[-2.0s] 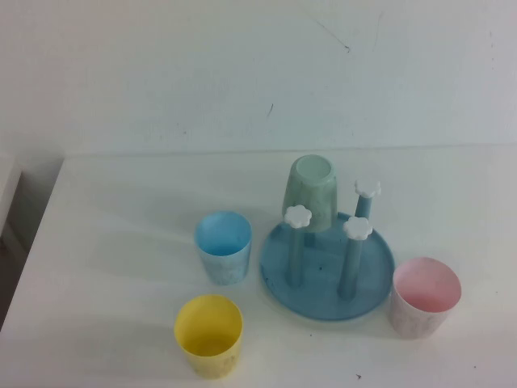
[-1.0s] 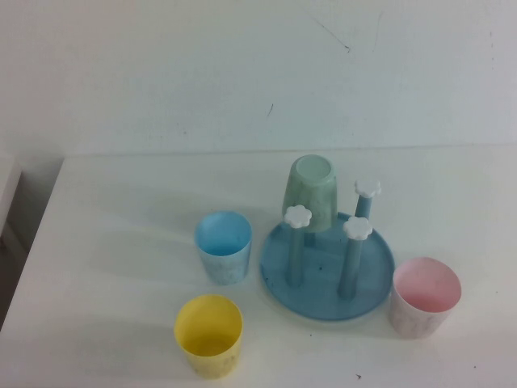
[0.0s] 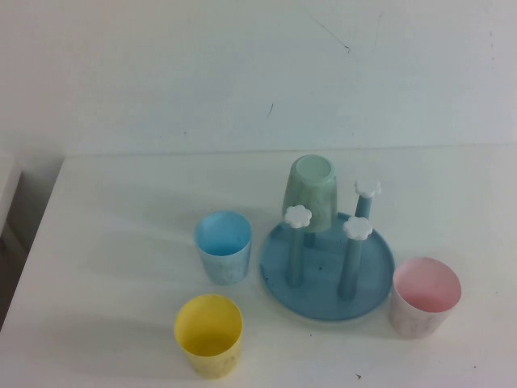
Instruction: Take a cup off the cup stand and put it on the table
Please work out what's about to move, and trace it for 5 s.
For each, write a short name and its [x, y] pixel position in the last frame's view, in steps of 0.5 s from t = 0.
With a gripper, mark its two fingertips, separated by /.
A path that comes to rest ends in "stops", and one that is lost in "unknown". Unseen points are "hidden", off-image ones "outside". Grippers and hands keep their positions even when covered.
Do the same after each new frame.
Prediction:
green plastic cup: [310, 194] [310, 194] [310, 194] [310, 194] [310, 194] [310, 194] [310, 195] [312, 186] [320, 141] [493, 53] hidden
robot's left gripper: outside outside outside [148, 163]/[148, 163] [281, 137]/[292, 145] [299, 148]/[340, 178] [299, 164]/[335, 191] [301, 168]/[332, 191] [306, 106]/[340, 131] [466, 5]/outside outside

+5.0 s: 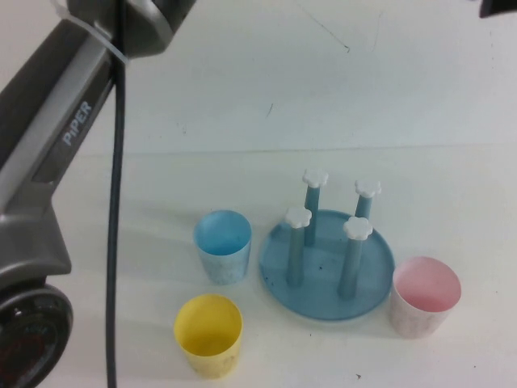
green plastic cup: hidden hidden hidden [501, 143] [465, 185] [450, 221] [447, 229] stops
robot's left gripper: outside outside outside [391, 19]/[391, 19] [253, 288]/[253, 288] [228, 326]/[228, 327] [229, 292]/[229, 292] [31, 131]/[31, 131] [23, 276]/[23, 276] [64, 297]/[64, 297] [64, 296]/[65, 297]
robot's right gripper: outside outside outside outside [466, 206]/[467, 205] [439, 239]/[440, 238] [432, 222]/[445, 209] [474, 130]/[475, 129] outside outside outside

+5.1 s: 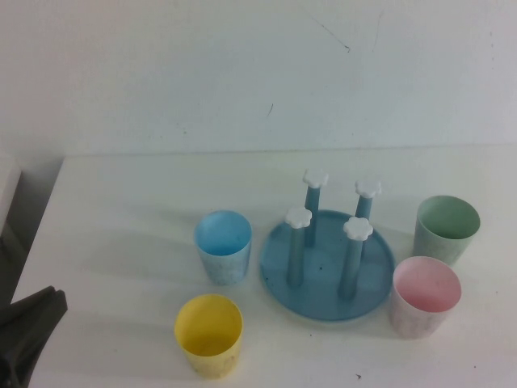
robot's left gripper: [65, 298]/[65, 298] [62, 301]/[62, 301] outside outside outside outside stops

